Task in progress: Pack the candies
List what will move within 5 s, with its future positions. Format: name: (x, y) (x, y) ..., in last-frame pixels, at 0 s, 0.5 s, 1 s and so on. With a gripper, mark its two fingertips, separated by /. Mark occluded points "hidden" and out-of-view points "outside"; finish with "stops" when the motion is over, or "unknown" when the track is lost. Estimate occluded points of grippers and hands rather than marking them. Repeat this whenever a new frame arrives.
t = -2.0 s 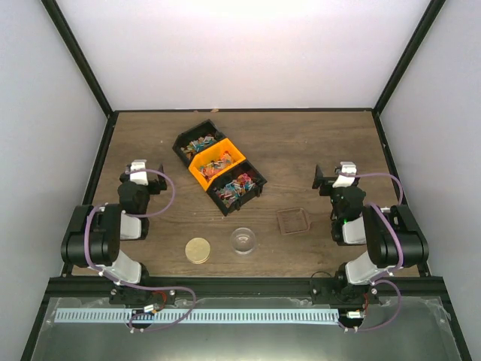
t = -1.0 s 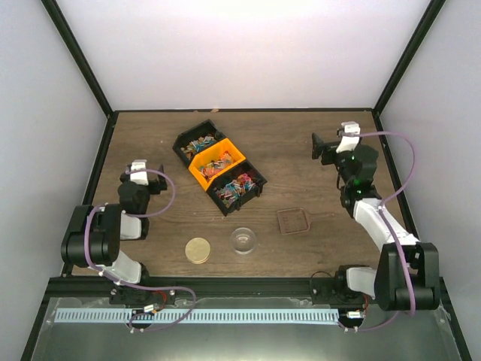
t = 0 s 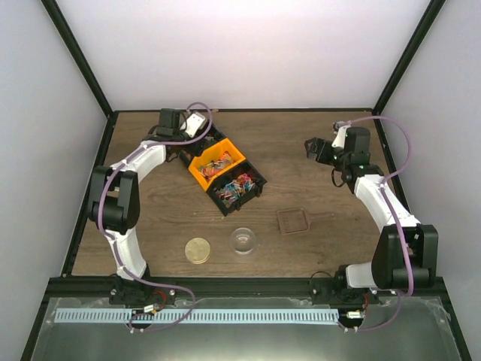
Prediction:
black and orange candy bins: (219, 167) (221, 165) (230, 157) (236, 149) stops
clear round jar: (243, 241) (243, 241) (243, 241) (243, 241) (243, 241) (243, 241) (243, 241) (243, 235) (240, 215) (230, 200) (230, 200)
robot's left gripper: (193, 133)/(208, 143) (208, 151)/(217, 158) (210, 146)/(216, 147) (209, 145)/(226, 147) (206, 147)/(232, 150) (208, 212)/(228, 220) (222, 228)/(238, 237) (227, 222)/(241, 231) (219, 204)/(233, 211) (213, 184)/(230, 189) (243, 186)/(262, 190)
robot's right gripper: (307, 142)/(328, 148) (308, 149)/(326, 154) (309, 153)/(321, 156) (303, 164)/(316, 169) (302, 166)/(318, 172) (299, 168)/(315, 175) (299, 169)/(312, 175) (302, 172)/(310, 175) (302, 173)/(310, 176) (300, 172)/(309, 177) (307, 165)/(317, 171)

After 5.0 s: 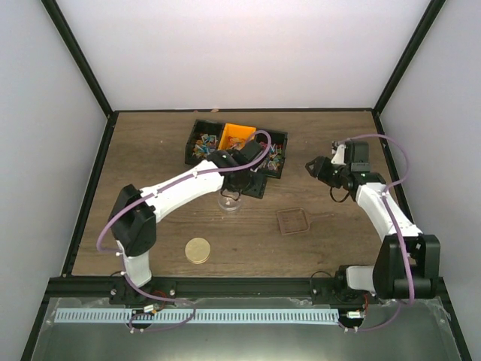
brown slotted scoop: (298, 220) (298, 220) (298, 220) (298, 220) (300, 213) (276, 172) (275, 179) (274, 179) (274, 177) (276, 171) (282, 157)
robot's left gripper: (243, 186)/(262, 191) (262, 209)/(276, 208) (269, 223)/(283, 221) (280, 225)/(286, 223) (286, 217)/(286, 217) (257, 169)/(258, 169) (258, 180)/(258, 180) (257, 179)/(257, 179) (256, 178)/(256, 178) (249, 178)/(259, 174) (261, 157)/(271, 148)
robot's right gripper: (307, 165)/(317, 171) (329, 159)/(339, 167) (331, 155)/(342, 166) (331, 157)/(342, 167) (327, 162)/(336, 170) (311, 159)/(323, 169) (304, 164)/(309, 170) (299, 174)/(302, 178) (299, 179)/(300, 180) (302, 174)/(302, 174) (308, 163)/(309, 164)

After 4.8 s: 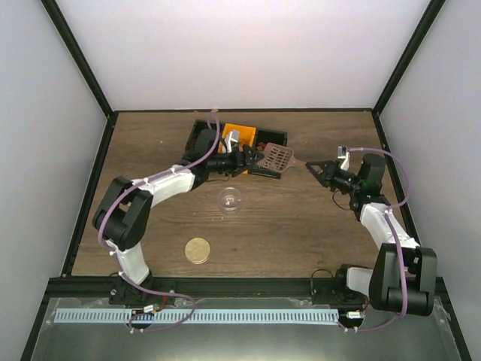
robot's left gripper: (253, 165)/(264, 156) (265, 149)/(271, 142) (268, 148)/(268, 148) (271, 143)/(271, 143) (263, 143)/(263, 143) stops
robot's right gripper: (307, 164)/(308, 165) (309, 160)/(309, 161) (309, 161)/(310, 161) (307, 157)/(313, 166) (304, 169)/(307, 178) (303, 167)/(304, 173) (302, 168)/(302, 172) stops

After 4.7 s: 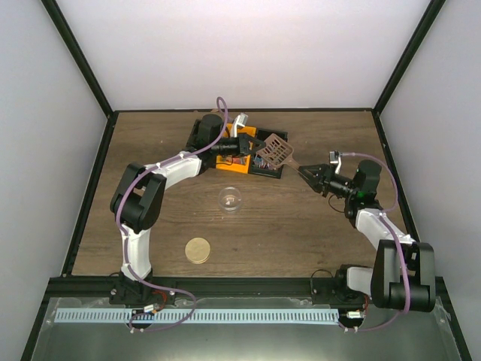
black and orange candy bins: (236, 149) (236, 149) (236, 149) (236, 149) (236, 149) (236, 149) (236, 147) (238, 145) (248, 153) stops
brown slotted scoop: (280, 154) (280, 155) (280, 156) (281, 155) (289, 148) (288, 148) (288, 151) (292, 155) (295, 158) (289, 163) (287, 161)
robot's left gripper: (265, 145)/(265, 145) (265, 146)/(265, 146) (264, 147)/(265, 147) (263, 148)/(266, 146) (214, 124)/(233, 120) (183, 142)/(197, 140) (187, 147)/(191, 147) (191, 155)/(193, 155) (201, 169)/(204, 168) stops
robot's right gripper: (299, 168)/(299, 171) (299, 169)/(299, 172) (297, 170)/(297, 172) (297, 173)/(297, 174) (303, 160)/(304, 162) (301, 161)/(301, 163) (300, 161)/(300, 163) (303, 165)/(304, 167) (302, 165)/(303, 167) (295, 161)/(295, 164) (292, 159)/(293, 162)

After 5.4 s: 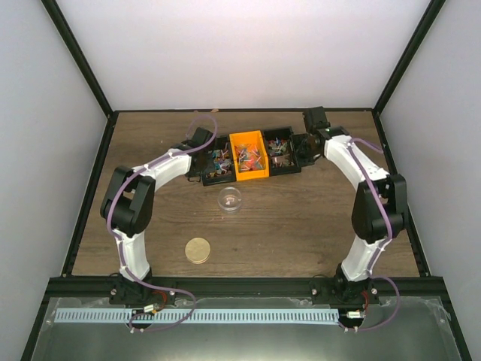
brown slotted scoop: (285, 158) (283, 152) (285, 155) (288, 156) (290, 154) (286, 154) (272, 165) (260, 178) (254, 184) (253, 190) (253, 190)
robot's left gripper: (203, 170)/(205, 169) (203, 170)/(205, 169) (205, 169)/(207, 168) (206, 169)/(209, 168) (208, 171)/(214, 169) (209, 170)/(216, 169) (207, 170)/(217, 168) (204, 168)/(216, 166) (202, 167)/(215, 165) (199, 166)/(212, 163) (198, 166)/(211, 163)
robot's right gripper: (286, 156)/(287, 158) (284, 155)/(284, 157) (291, 168)/(291, 170) (294, 168)/(294, 169) (297, 167)/(297, 168) (294, 168)/(294, 170) (285, 181)/(285, 182) (279, 195)/(279, 197) (275, 198)/(275, 199) stops

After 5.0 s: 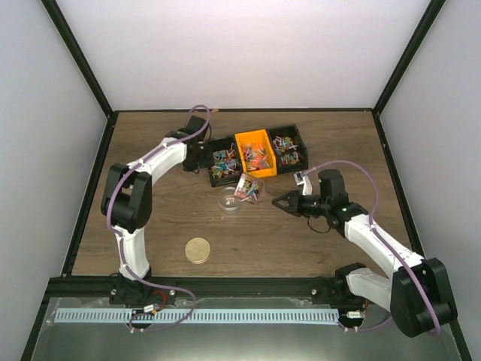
brown slotted scoop: (253, 190) (253, 189) (247, 190) (245, 189) (244, 187) (254, 171) (269, 148) (267, 159) (262, 166) stops
robot's left gripper: (198, 166)/(211, 163) (199, 166)/(212, 163) (199, 166)/(212, 163) (199, 166)/(212, 163) (200, 167)/(214, 164) (202, 164)/(216, 161) (203, 166)/(212, 164) (204, 161)/(209, 160) (206, 164)/(209, 164) stops
robot's right gripper: (273, 202)/(274, 202) (271, 199)/(273, 200) (266, 201)/(267, 201) (266, 198)/(268, 197) (253, 201)/(255, 200) (258, 195)/(260, 194) (282, 150)/(284, 152) (274, 157)/(275, 159) (267, 165)/(268, 167) (264, 163)/(265, 166) (262, 164)/(263, 166)

